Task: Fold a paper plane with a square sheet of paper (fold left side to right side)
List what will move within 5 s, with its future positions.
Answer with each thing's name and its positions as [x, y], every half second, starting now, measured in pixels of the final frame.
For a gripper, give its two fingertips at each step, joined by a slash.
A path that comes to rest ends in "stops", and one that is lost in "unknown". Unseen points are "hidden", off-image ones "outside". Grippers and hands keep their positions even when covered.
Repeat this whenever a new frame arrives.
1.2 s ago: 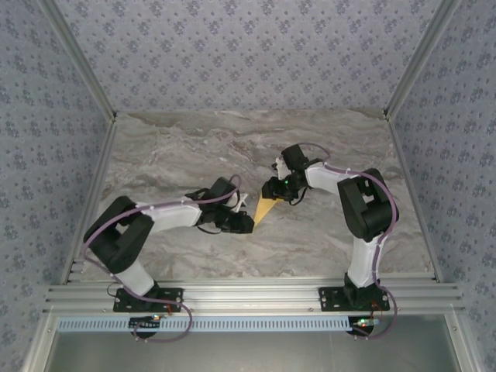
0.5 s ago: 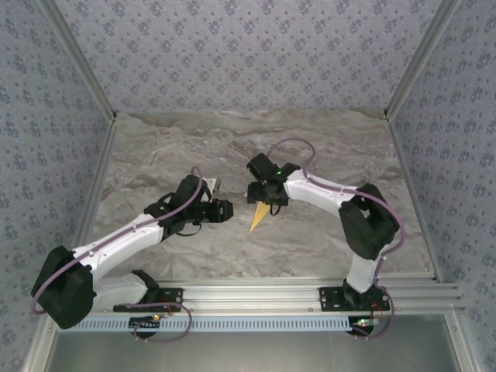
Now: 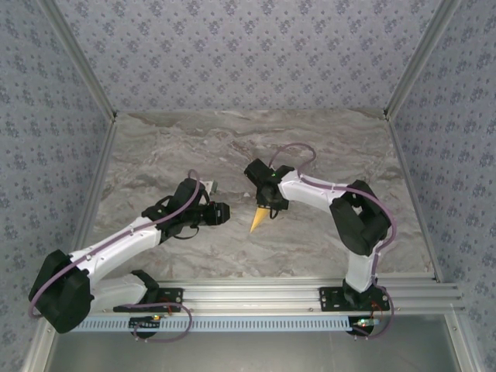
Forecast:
yellow paper plane: [265, 205] [268, 209] [271, 213] [272, 214] [271, 214] [272, 187] [272, 167] stops
robot's left gripper: [219, 212]/[228, 212] [211, 212]/[221, 212] [205, 212]/[217, 211] [204, 211]/[218, 210] [202, 209]/[217, 208] [202, 209]/[216, 208] [197, 215]/[217, 213] [196, 215]/[220, 215] [197, 216]/[220, 215] [201, 213]/[225, 212] [181, 184]/[206, 180]
robot's right gripper: [268, 203]/[273, 204] [262, 199]/[262, 199] [278, 209]/[288, 211] [266, 221]/[279, 220] [266, 225]/[278, 223] [270, 214]/[271, 214] [271, 170]/[272, 170] [268, 176]/[274, 176] [267, 177]/[275, 176] [268, 168]/[281, 167] [307, 171]/[337, 172]

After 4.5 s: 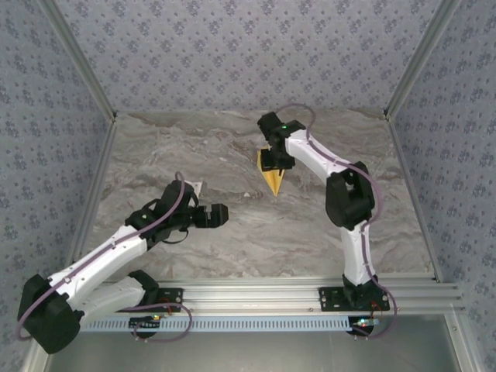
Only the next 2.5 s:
robot's left gripper: [201, 213]/[225, 212] [181, 185]/[206, 180] [145, 185]/[173, 180] [140, 187]/[167, 185] [145, 185]/[170, 184] [142, 178]/[168, 176]
robot's right gripper: [268, 169]/[280, 168] [306, 170]/[335, 171] [338, 197]/[365, 201] [327, 184]/[353, 184] [328, 180]/[354, 180] [328, 180]/[353, 180]

